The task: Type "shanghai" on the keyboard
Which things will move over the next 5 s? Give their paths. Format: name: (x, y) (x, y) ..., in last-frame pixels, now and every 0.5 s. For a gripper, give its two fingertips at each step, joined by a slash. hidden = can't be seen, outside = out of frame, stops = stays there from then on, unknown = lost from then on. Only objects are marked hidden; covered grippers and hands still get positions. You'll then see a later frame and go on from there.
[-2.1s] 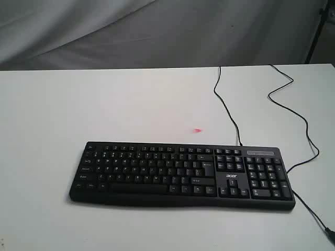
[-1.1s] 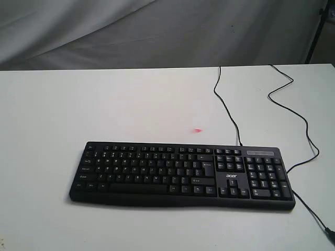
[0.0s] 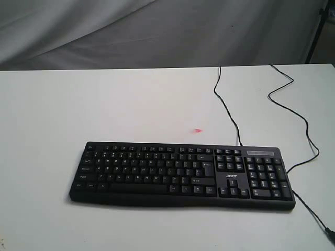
robot's right gripper: outside outside outside outside outside outside outside (149, 49)/(149, 49) (106, 106)/(106, 106) (89, 148)/(89, 148) (85, 160)/(85, 160)

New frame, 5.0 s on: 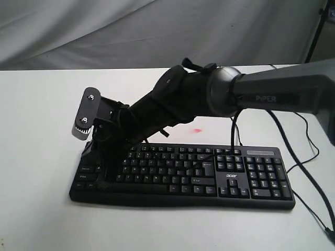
robot's right gripper: (85, 160)/(85, 160) (95, 161)/(95, 161) (99, 164)/(99, 164) (102, 165)/(102, 165) (102, 168)/(102, 168) (102, 168)/(102, 168) (103, 171)/(103, 171) (104, 170)/(104, 170) (105, 170)/(105, 170) (102, 163)/(102, 163) (124, 160)/(124, 160)

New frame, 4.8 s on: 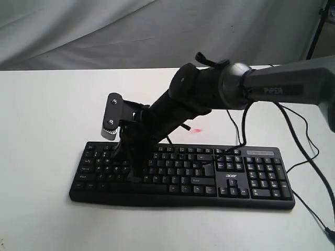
robot's right gripper: (115, 161)/(115, 161) (132, 161)/(132, 161) (140, 161)/(140, 161) (139, 165)/(139, 165) (138, 165)/(138, 165) (139, 169)/(139, 169) (139, 171)/(139, 171) (139, 170)/(139, 170) (131, 165)/(131, 165) (89, 161)/(89, 161) (85, 164)/(85, 164)

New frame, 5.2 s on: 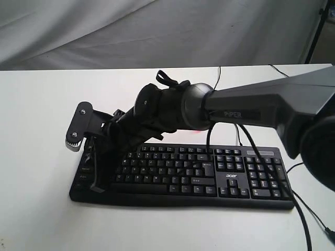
robot's right gripper: (89, 164)/(89, 164) (90, 165)/(90, 165) (90, 165)/(90, 165) (91, 165)/(91, 165) (93, 168)/(93, 168) (93, 169)/(93, 169) (94, 170)/(94, 170) (90, 159)/(90, 159) (119, 160)/(119, 160) (140, 175)/(140, 175) (139, 177)/(139, 177)

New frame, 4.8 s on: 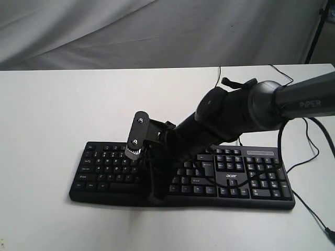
robot's right gripper: (139, 177)/(139, 177) (141, 178)/(141, 178) (142, 180)/(142, 180) (140, 171)/(140, 171) (130, 163)/(130, 163) (126, 164)/(126, 164) (128, 165)/(128, 165) (130, 170)/(130, 170) (131, 171)/(131, 171) (127, 164)/(127, 164) (138, 167)/(138, 167)

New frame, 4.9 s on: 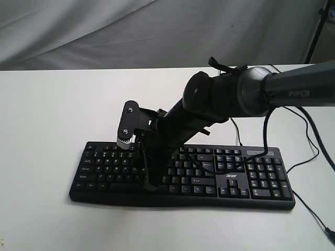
robot's right gripper: (136, 166)/(136, 166) (138, 167)/(138, 167) (139, 169)/(139, 169) (140, 171)/(140, 171) (135, 163)/(135, 163) (112, 159)/(112, 159) (87, 160)/(87, 160) (93, 166)/(93, 166) (95, 168)/(95, 168) stops

